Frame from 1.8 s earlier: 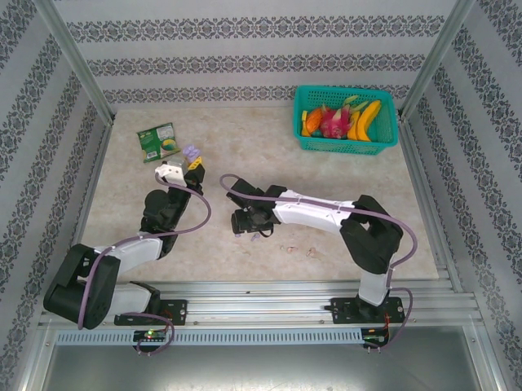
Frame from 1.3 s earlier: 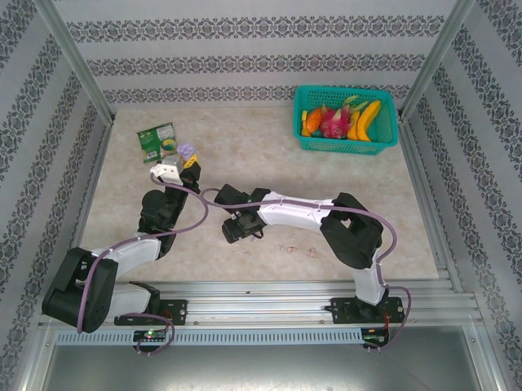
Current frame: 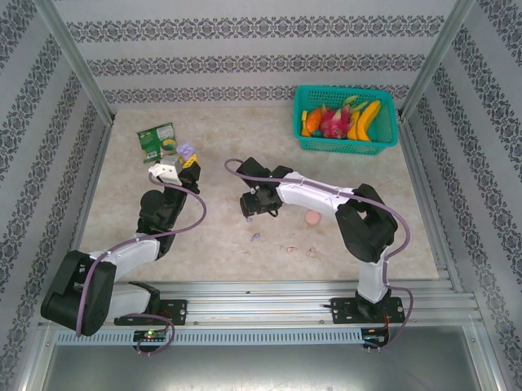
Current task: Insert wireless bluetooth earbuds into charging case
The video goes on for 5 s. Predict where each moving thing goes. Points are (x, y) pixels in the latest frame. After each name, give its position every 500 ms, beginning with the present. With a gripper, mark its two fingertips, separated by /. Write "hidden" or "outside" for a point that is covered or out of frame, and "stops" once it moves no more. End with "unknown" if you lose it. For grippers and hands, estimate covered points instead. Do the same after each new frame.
purple earbud: (249, 218) (250, 218) hidden hidden hidden (241, 221) hidden (238, 225) hidden hidden hidden
robot's right gripper: (248, 207)/(263, 203) (242, 209)/(258, 207) (236, 218)/(252, 216) (229, 221)/(243, 219) (230, 213)/(244, 209) (231, 219)/(244, 215) (231, 228)/(244, 223) (238, 214)/(253, 214) (234, 217)/(248, 219) (235, 219)/(245, 220) (236, 221)/(243, 220)

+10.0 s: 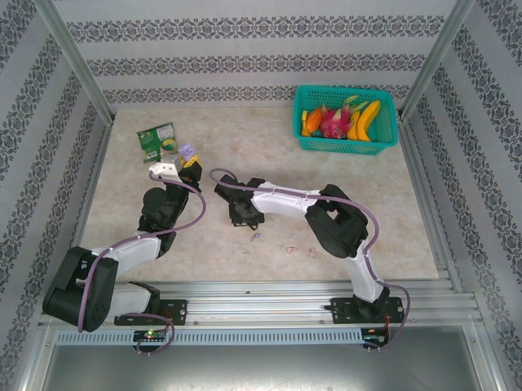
purple earbud charging case: (187, 152) (187, 152) (187, 152) (187, 152) (187, 152) (188, 151) (188, 151) (188, 151) (190, 151) (195, 154) (201, 157)
robot's right gripper: (241, 219)/(247, 219) (242, 220)/(247, 218) (252, 217)/(256, 214) (251, 219)/(260, 212) (259, 209)/(275, 207) (251, 213)/(264, 213) (249, 213)/(261, 213) (251, 215)/(260, 215) (254, 215)/(260, 215) (255, 213)/(260, 213) (264, 198)/(269, 198)

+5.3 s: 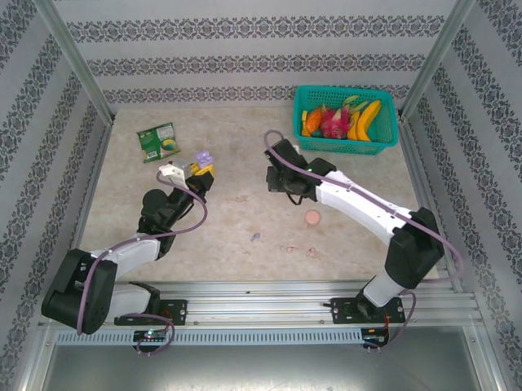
purple earbud charging case: (205, 159) (227, 160) (250, 160) (262, 161) stops
robot's left gripper: (207, 162)/(212, 164) (236, 172)/(240, 175) (257, 166)/(260, 170) (266, 165)/(268, 170) stops
robot's right gripper: (275, 175)/(280, 176) (276, 149)/(282, 150) (268, 142)/(273, 141) (269, 149)/(275, 148) (266, 153)/(272, 152) stops

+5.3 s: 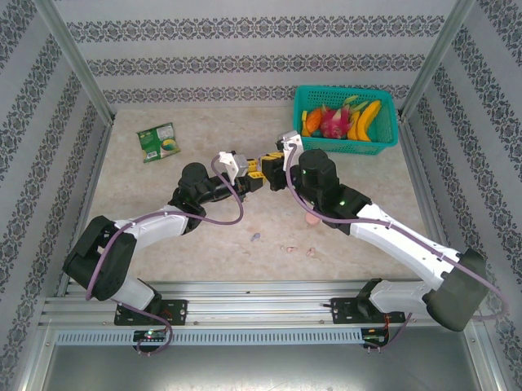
robot's left gripper: (267, 166)/(270, 171) (266, 166)/(269, 171) (263, 171)/(265, 176) stops
robot's right gripper: (263, 156)/(266, 154) (261, 156)/(265, 154) (256, 161)/(262, 159) (257, 165)/(263, 164) (258, 165)/(263, 165) (259, 164)/(265, 164) (262, 164)/(265, 164) (262, 164)/(265, 164) (259, 166)/(263, 165) (255, 162)/(273, 160) (268, 152)/(284, 156)

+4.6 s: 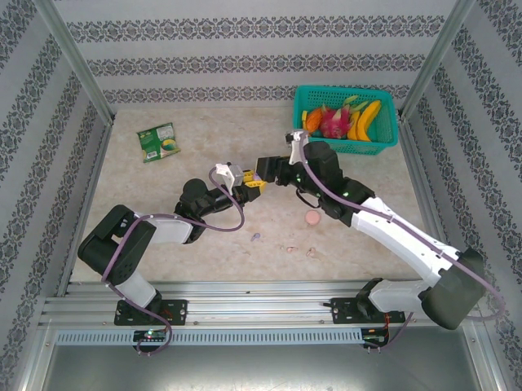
purple earbud charging case: (260, 173) (261, 172) (260, 172) (260, 172) hidden hidden (253, 170) (234, 167) (224, 163) (219, 161) (218, 161)
purple earbud: hidden (263, 173) hidden hidden hidden hidden (256, 172) (237, 168) (227, 163) (223, 161) (222, 161)
robot's left gripper: (263, 176)/(266, 180) (263, 175)/(266, 180) (263, 175)/(266, 180) (263, 175)/(266, 179) (262, 174)/(265, 178) (263, 174)/(265, 178) (257, 173)/(260, 177) (235, 170)/(239, 174) (225, 165)/(229, 169) stops
robot's right gripper: (259, 157)/(277, 156) (267, 153)/(282, 158) (257, 161)/(271, 166) (250, 162)/(264, 166) (243, 161)/(258, 164) (251, 162)/(267, 163) (268, 172)/(284, 174) (270, 223)/(287, 229) (251, 223)/(267, 231) (248, 231)/(262, 237) (251, 235)/(258, 237)

